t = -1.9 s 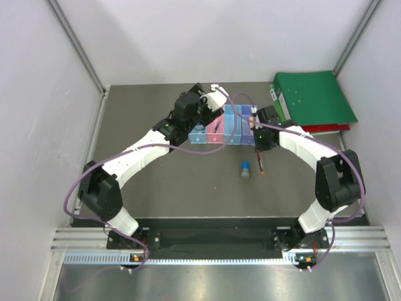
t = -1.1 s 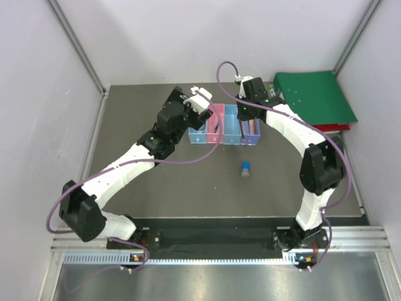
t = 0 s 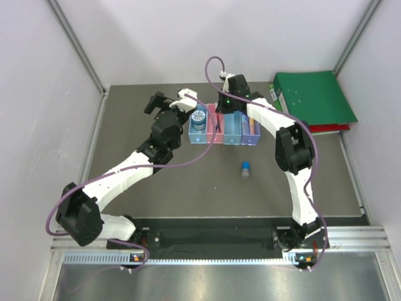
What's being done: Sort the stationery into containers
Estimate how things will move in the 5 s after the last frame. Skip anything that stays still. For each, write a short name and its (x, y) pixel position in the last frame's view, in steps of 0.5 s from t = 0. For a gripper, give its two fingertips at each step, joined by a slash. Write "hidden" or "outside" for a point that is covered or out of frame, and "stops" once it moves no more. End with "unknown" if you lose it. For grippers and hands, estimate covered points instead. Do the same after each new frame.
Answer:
grey glue stick with blue cap: (246, 170) (246, 170) (246, 170) (246, 170) (246, 170) (246, 170) (248, 171) (248, 172) (245, 172) (243, 171) (242, 157)
robot's left gripper: (153, 96)/(176, 104) (155, 95)/(177, 104) (156, 99)/(178, 110) (161, 101)/(182, 115) (163, 100)/(184, 114) (163, 98)/(184, 113) stops
robot's right gripper: (217, 111)/(217, 111) (212, 113)/(220, 112) (225, 115)/(233, 112) (238, 147)/(244, 143) (244, 162)/(251, 158) (240, 167)/(247, 163) (245, 171)/(252, 167) (244, 168)/(250, 165) (241, 171)/(246, 168) (238, 169)/(241, 167) (237, 158)/(240, 156)

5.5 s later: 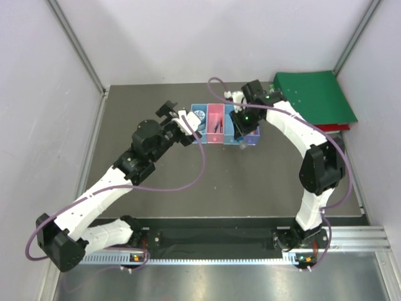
grey glue stick with blue cap: (241, 142) (244, 109) (247, 83) (249, 86) (250, 88) (252, 88) (254, 88) (255, 89) (256, 90) (256, 93) (255, 95)
robot's left gripper: (178, 104)/(196, 124) (200, 118)/(214, 137) (212, 105)/(228, 120) (229, 93)/(246, 110) (235, 94)/(249, 110) (242, 85)/(256, 101) (246, 88)/(258, 103) (248, 91)/(257, 102) (251, 92)/(259, 101) stops
robot's right gripper: (237, 137)/(240, 136) (242, 94)/(246, 94) (247, 76)/(250, 77) (253, 78)/(255, 80) (251, 81)/(253, 83) (257, 78)/(258, 80) (256, 80)/(257, 82) (257, 81)/(258, 83) (257, 85)/(259, 87) (258, 86)/(259, 88) (255, 85)/(258, 91)

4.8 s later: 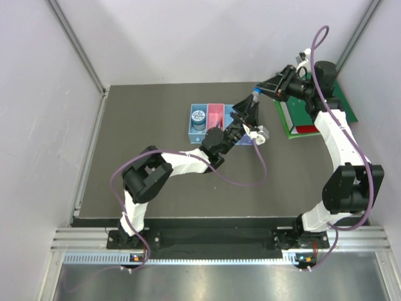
grey glue stick with blue cap: (256, 95) (250, 97) (241, 100) (239, 109) (239, 119) (238, 124) (237, 126) (235, 125) (233, 122) (232, 108) (236, 112)
robot's left gripper: (253, 95)/(258, 101) (251, 94)/(257, 100) (236, 104)/(241, 111) (236, 117)/(238, 124) (234, 124)/(235, 131) (231, 126)/(232, 133) (231, 128)/(232, 135) (230, 127)/(232, 133) (224, 120)/(229, 139) (201, 109)/(210, 129) (186, 103)/(199, 124)
robot's right gripper: (257, 86)/(259, 89) (253, 83)/(256, 91) (251, 88)/(253, 96) (246, 94)/(247, 102) (243, 108)/(243, 115) (238, 116)/(239, 122) (238, 121)/(238, 127) (237, 124)/(237, 127) (235, 124)/(235, 127) (233, 92)/(236, 91) (236, 120)/(240, 117)

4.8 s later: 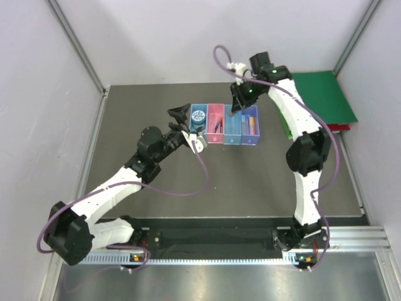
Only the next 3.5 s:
grey glue stick with blue cap: (234, 110) (241, 115) (236, 118) (232, 122) stops
robot's left gripper: (191, 105)/(202, 126) (181, 104)/(195, 125) (180, 108)/(194, 129) (179, 107)/(193, 128) (178, 106)/(192, 127) (172, 100)/(190, 117) (157, 95)/(179, 107) (140, 99)/(164, 109)
robot's right gripper: (233, 111)/(237, 109) (239, 117)/(242, 114) (235, 119)/(238, 116) (230, 124)/(233, 121) (227, 128)/(235, 119) (227, 106)/(242, 92) (247, 99)/(269, 86) (258, 122)/(280, 109)

